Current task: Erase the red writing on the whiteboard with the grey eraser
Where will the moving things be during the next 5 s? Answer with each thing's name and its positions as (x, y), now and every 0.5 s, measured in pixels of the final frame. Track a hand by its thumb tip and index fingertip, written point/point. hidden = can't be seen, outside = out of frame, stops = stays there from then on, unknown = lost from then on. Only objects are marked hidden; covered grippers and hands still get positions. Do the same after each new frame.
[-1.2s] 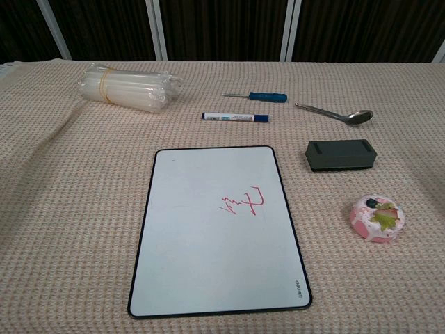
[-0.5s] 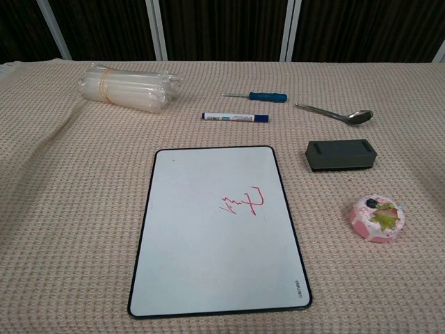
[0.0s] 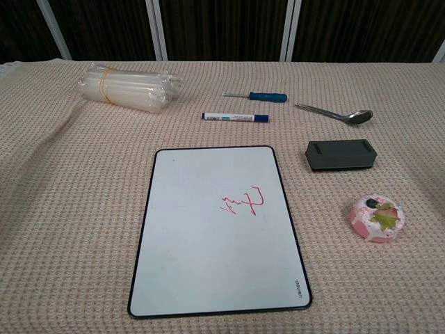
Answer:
grey eraser: (341, 155) (341, 155) (341, 155) (341, 155) (341, 155) (341, 156) (337, 154) (314, 152) (273, 164) (253, 171) (246, 188)
robot hand: outside outside (415, 148)/(397, 96) (375, 166)/(345, 119) (346, 166)/(325, 135) (338, 166)/(321, 141) (332, 161)/(318, 138) (310, 158)/(296, 135) (269, 170)/(255, 147) (248, 179)/(234, 155) (241, 200)/(226, 172)

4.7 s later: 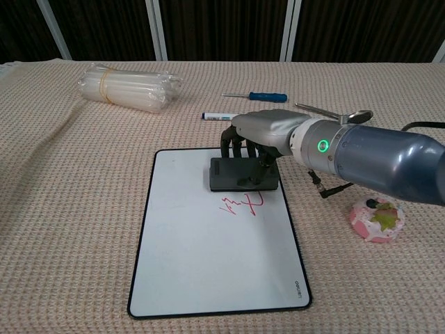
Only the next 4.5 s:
grey eraser: (244, 174) (248, 200) (250, 216) (265, 186) (298, 161) (348, 154) (366, 167) stops
robot hand: (238, 183)/(225, 158) (243, 215)/(226, 184) (246, 231)/(225, 200) (259, 199)/(244, 169) (293, 172)/(279, 144) (346, 166)/(327, 138) (366, 191)/(325, 135) (383, 140)/(345, 69) outside outside

